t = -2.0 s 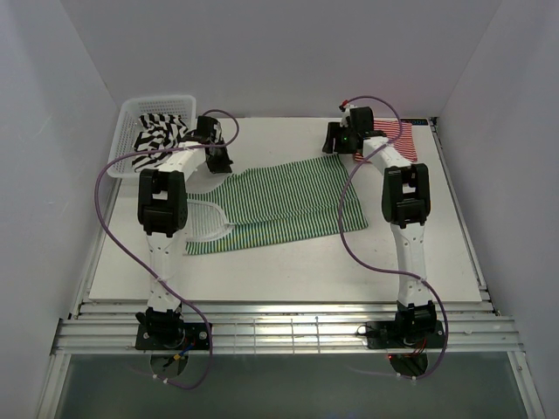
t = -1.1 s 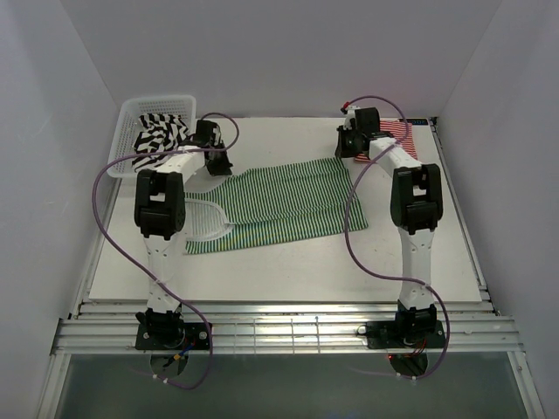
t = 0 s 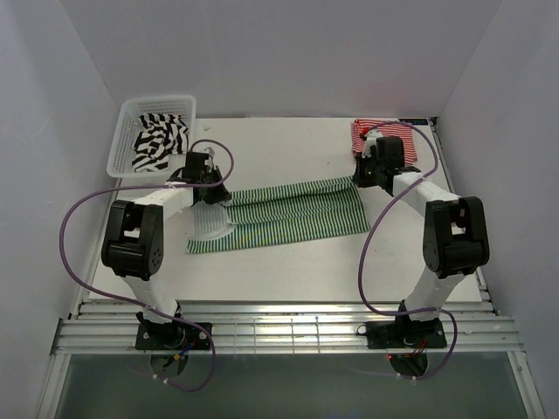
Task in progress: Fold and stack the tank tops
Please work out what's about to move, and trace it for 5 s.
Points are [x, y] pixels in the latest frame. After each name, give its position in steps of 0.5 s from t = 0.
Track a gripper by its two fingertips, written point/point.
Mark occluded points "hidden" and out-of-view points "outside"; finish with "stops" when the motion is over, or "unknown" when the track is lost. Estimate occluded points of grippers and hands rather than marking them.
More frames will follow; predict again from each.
green and white striped tank top: [279, 216] [279, 218] [279, 218] [279, 218] [279, 213] [284, 208] [292, 210] stops
robot's left gripper: [230, 197]/[230, 197] [233, 207]/[233, 207] [229, 215]/[237, 211] [226, 195]/[247, 185] [232, 197]/[253, 186] [268, 159]/[286, 151] [312, 165]/[330, 161] [315, 165]/[333, 161] [289, 180]/[311, 179] [250, 279]/[273, 271] [265, 284]/[276, 280]
robot's right gripper: [355, 179]/[355, 179] [356, 185]/[356, 185] [354, 199]/[361, 198] [337, 185]/[358, 181] [327, 196]/[346, 194] [314, 248]/[334, 244] [282, 277]/[302, 270] [290, 268]/[311, 261] [315, 266]/[337, 263] [321, 282]/[342, 282] [318, 279]/[336, 281]

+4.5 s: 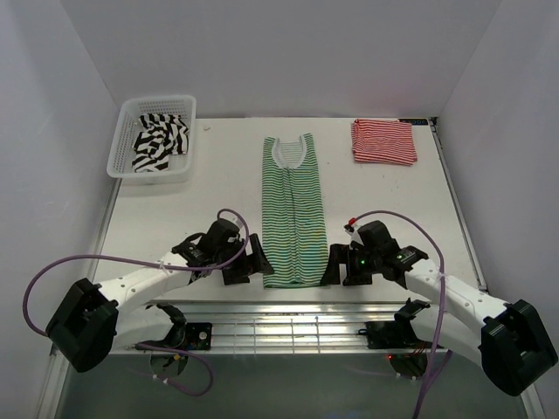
green and white striped tank top: [294, 212] [294, 212] [294, 212] [295, 211] [293, 196] [293, 188] [292, 182] stops
robot's left gripper: [250, 280]/[273, 271] [265, 284]/[276, 280] [275, 285]/[277, 284] [277, 282]/[277, 282] [282, 240]/[282, 240] [274, 197]/[274, 197] [271, 185]/[271, 185] [270, 184]/[270, 184] [269, 183]/[269, 183] [260, 180]/[280, 169] [257, 203]/[277, 193]
robot's right gripper: [321, 282]/[342, 282] [318, 279]/[336, 281] [322, 279]/[330, 281] [329, 277]/[329, 277] [322, 237]/[322, 237] [317, 194]/[317, 194] [314, 186]/[314, 186] [313, 184]/[313, 184] [312, 184]/[312, 184] [301, 177]/[319, 180] [310, 204]/[328, 207]

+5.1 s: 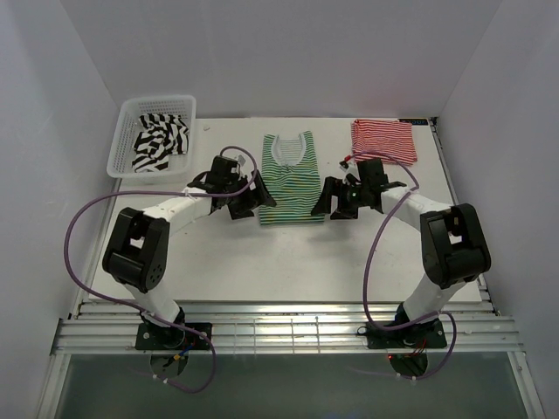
green and white striped tank top: [291, 181] [291, 181] [291, 182] [296, 197] [297, 211] [296, 211] [297, 205] [296, 201] [293, 196] stops
robot's left gripper: [254, 213]/[275, 203] [257, 224]/[271, 216] [268, 222]/[268, 222] [270, 233]/[270, 233] [271, 233]/[271, 233] [268, 210]/[268, 210] [268, 186]/[268, 186] [267, 180]/[267, 180] [266, 176]/[266, 176] [257, 179]/[273, 163] [272, 175]/[289, 161]
robot's right gripper: [312, 212]/[330, 216] [312, 214]/[328, 221] [319, 220]/[319, 220] [325, 233]/[325, 233] [332, 232]/[332, 232] [329, 212]/[329, 212] [326, 189]/[326, 189] [321, 178]/[321, 178] [318, 176]/[318, 176] [311, 168]/[324, 177] [303, 174]/[316, 179]

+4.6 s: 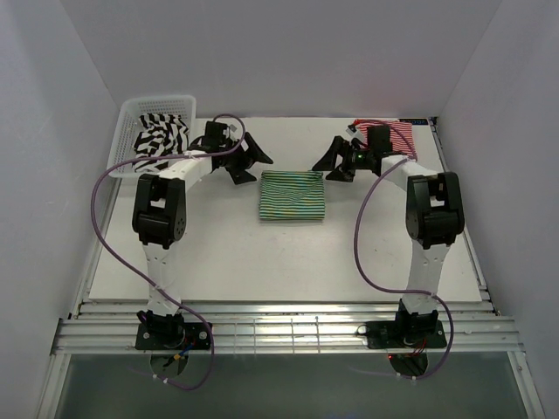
green and white striped tank top: [293, 196] [292, 194] [292, 192] [292, 190] [292, 191] [292, 192] [292, 192] [292, 192] [292, 192] [292, 191] [301, 182]
robot's left gripper: [257, 179]/[273, 163] [273, 176]/[289, 162] [271, 177]/[287, 164] [268, 176]/[285, 164] [270, 193]/[289, 182] [265, 208]/[285, 197] [254, 188]/[275, 178] [241, 213]/[263, 202] [236, 216]/[258, 205] [231, 216]/[254, 205] [227, 216]/[250, 205]
robot's right gripper: [312, 169]/[325, 177] [301, 175]/[314, 180] [297, 171]/[310, 178] [299, 167]/[313, 173] [301, 190]/[315, 194] [303, 204]/[318, 209] [313, 182]/[333, 184] [307, 190]/[329, 192] [306, 193]/[318, 193] [310, 192]/[311, 192] [322, 181]/[322, 181]

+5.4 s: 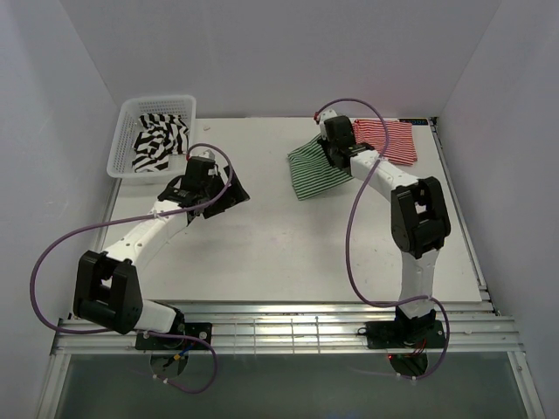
green and white striped tank top: [320, 166] [351, 133] [359, 128] [372, 132] [381, 135] stops
black and white striped tank top: [160, 141] [160, 141] [160, 141] [160, 141] [160, 141] [160, 141] [160, 141] [160, 141] [160, 140] [161, 122] [166, 78]
robot's left gripper: [224, 208]/[247, 197] [220, 205]/[244, 193] [221, 206]/[245, 195] [224, 207]/[247, 196] [227, 208]/[249, 196] [228, 206]/[250, 193] [228, 201]/[251, 189] [192, 157]/[216, 143] [151, 156]/[171, 145] [153, 144]/[153, 144] [147, 63]/[147, 63]
robot's right gripper: [338, 155]/[338, 155] [363, 119]/[364, 119] [372, 109]/[373, 109] [386, 115]/[386, 115] [396, 127]/[396, 127] [402, 132]/[403, 132] [399, 134]/[423, 134] [364, 134]/[389, 131] [339, 173]/[361, 169] [341, 180]/[364, 175] [348, 171]/[372, 166]

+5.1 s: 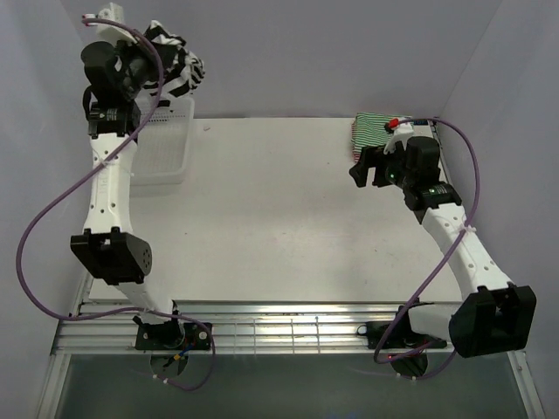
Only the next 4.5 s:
black and white striped tank top: [168, 66] [292, 178] [295, 212] [295, 212] [295, 212] [298, 197] [301, 181] [301, 135] [294, 152] [295, 201]
robot's left gripper: [176, 48]/[176, 48] [233, 139]/[253, 133] [221, 228]/[242, 215] [255, 266]/[278, 257] [270, 249]/[281, 244] [274, 226]/[274, 226] [235, 144]/[235, 144] [214, 75]/[214, 75] [216, 194]/[221, 187] [212, 208]/[232, 193]
robot's right gripper: [351, 170]/[376, 166] [362, 191]/[388, 190] [364, 232]/[391, 234] [351, 238]/[375, 242] [346, 234]/[370, 238] [357, 219]/[357, 219] [395, 160]/[395, 160] [398, 88]/[399, 88] [378, 209]/[380, 210] [357, 213]/[380, 216]

